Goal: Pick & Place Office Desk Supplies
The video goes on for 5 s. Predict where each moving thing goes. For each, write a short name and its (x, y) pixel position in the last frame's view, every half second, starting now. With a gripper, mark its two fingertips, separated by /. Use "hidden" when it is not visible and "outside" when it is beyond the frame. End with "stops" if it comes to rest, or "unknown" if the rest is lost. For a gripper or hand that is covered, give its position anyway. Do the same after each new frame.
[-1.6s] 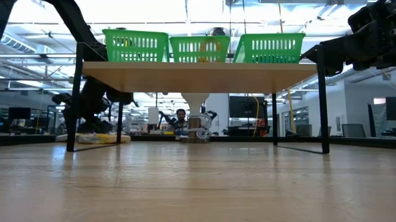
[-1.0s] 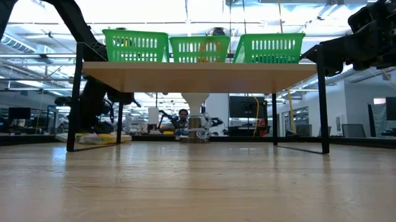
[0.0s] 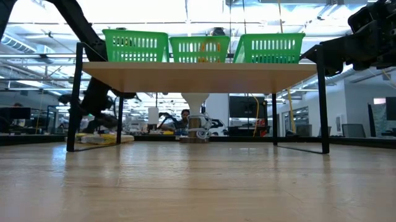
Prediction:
yellow and white supply packet: (97, 136) (97, 136) (97, 136) (97, 136) (97, 136) (97, 136) (96, 123) (95, 112) hidden (145, 23) (144, 25)
robot's left gripper: (76, 127)/(85, 132) (77, 130)/(86, 134) (85, 134)/(90, 135) (87, 119)/(96, 120) (84, 132)/(98, 135) (87, 133)/(95, 135) (96, 128)/(99, 129) (104, 87)/(107, 87) (131, 36)/(132, 34) (146, 18)/(147, 15) (139, 25)/(139, 22)

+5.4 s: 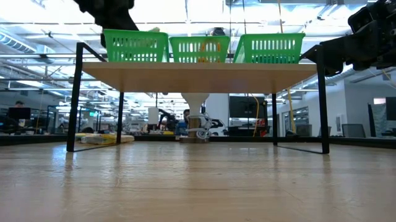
yellow and white supply packet: (147, 35) (141, 52) (140, 57) (140, 57) (140, 57) (144, 58) stops
robot's left gripper: (142, 42)/(142, 39) (145, 54)/(146, 51) (144, 57)/(147, 50) (137, 34)/(141, 29) (92, 67)/(106, 66) (88, 99)/(101, 103) (79, 115)/(90, 121) (82, 122)/(94, 125) (74, 136)/(86, 138) (81, 137)/(91, 141) (81, 138)/(90, 141)

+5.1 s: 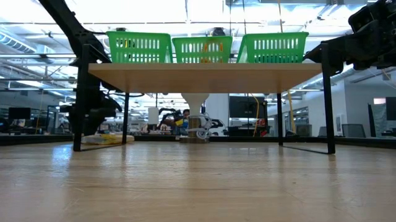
yellow and white supply packet: (85, 137) (90, 119) (95, 100) (109, 60) (125, 26) hidden (153, 22) (149, 32) (144, 45) (141, 53) (140, 56)
green plastic basket: (140, 49) (140, 49) (140, 49) (140, 49) (140, 49) (141, 49) (141, 49) (138, 49) (134, 49) stops
robot's left gripper: (82, 138)/(89, 140) (82, 129)/(87, 130) (86, 104)/(91, 103) (103, 74)/(107, 71) (130, 16)/(129, 8) (136, 7)/outside (148, 36)/(145, 28) (150, 47)/(147, 40) (154, 56)/(152, 47) (154, 56)/(152, 42) (148, 34)/(148, 22)

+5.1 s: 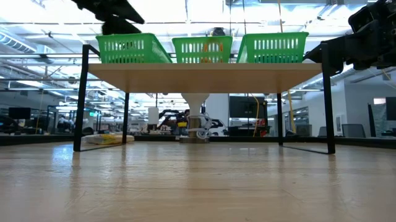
yellow and white supply packet: (101, 139) (101, 139) (101, 139) (101, 139) (101, 139) (102, 139) (105, 137) (114, 128) (124, 106) (131, 86) (124, 93)
robot's left gripper: (143, 33)/(144, 22) (99, 64)/(108, 62) (84, 98)/(94, 98) (87, 125)/(96, 125) (92, 129)/(100, 129) (90, 136)/(96, 137) (90, 136)/(94, 138) (101, 127)/(104, 128) (114, 101)/(119, 102) (118, 84)/(122, 86) (112, 90)/(117, 92)

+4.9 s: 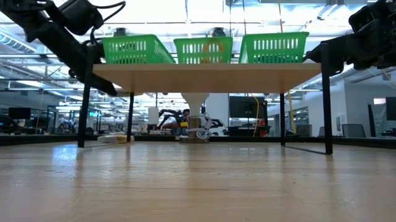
yellow and white supply packet: (126, 92) (115, 96) hidden hidden (144, 30) (144, 37) (144, 39) (142, 45) (142, 48) (142, 50) (142, 52)
robot's left gripper: (113, 89)/(118, 91) (102, 92)/(108, 95) (102, 82)/(108, 85) (104, 61)/(110, 62) (132, 31)/(134, 26) (129, 49)/(128, 44) (128, 49)/(127, 43) (136, 58)/(136, 52) (137, 56)/(137, 50) (137, 57)/(138, 50) (133, 48)/(135, 39)

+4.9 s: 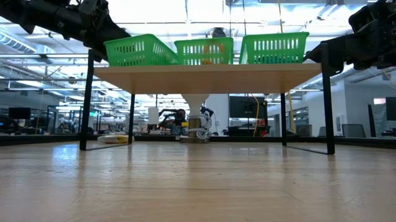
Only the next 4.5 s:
yellow and white supply packet: (116, 139) (116, 139) (116, 139) (116, 139) (116, 139) (116, 139) (116, 139) (115, 138) (115, 127) (116, 103)
robot's left gripper: (135, 50)/(135, 41) (111, 58)/(119, 56) (89, 108)/(100, 108) (90, 123)/(101, 123) (93, 128)/(107, 128) (100, 132)/(112, 134) (102, 137)/(114, 139) (105, 136)/(113, 138) (108, 128)/(115, 129) (106, 98)/(113, 99)

